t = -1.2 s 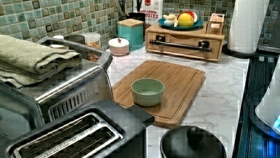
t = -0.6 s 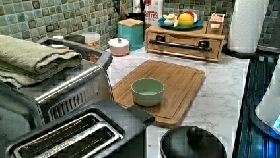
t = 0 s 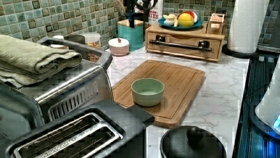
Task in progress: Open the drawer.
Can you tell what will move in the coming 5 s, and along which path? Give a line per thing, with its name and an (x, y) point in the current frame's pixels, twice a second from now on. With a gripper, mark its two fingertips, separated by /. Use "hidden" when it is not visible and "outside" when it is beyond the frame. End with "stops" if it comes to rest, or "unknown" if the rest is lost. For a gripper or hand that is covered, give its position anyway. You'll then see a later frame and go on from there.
wooden drawer with black handle: (187, 39) (187, 39) (187, 39) (187, 39) (187, 39) (187, 39) (187, 39) (187, 39) (186, 40) (185, 41) (182, 45)
black robot gripper: (132, 27)/(146, 23) (155, 37)/(163, 29) (169, 32)/(176, 25) (169, 30)/(176, 24) (168, 35)/(175, 29) (168, 42)/(175, 35) (169, 51)/(175, 43) (171, 57)/(177, 49) (172, 60)/(178, 52) (168, 64)/(176, 57) (161, 70)/(170, 63)

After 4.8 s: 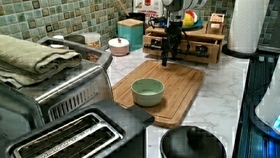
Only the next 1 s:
wooden drawer with black handle: (184, 42) (179, 48) (177, 52)
black robot gripper: (164, 66)/(174, 59) (158, 76)/(166, 68) (152, 79)/(164, 72)

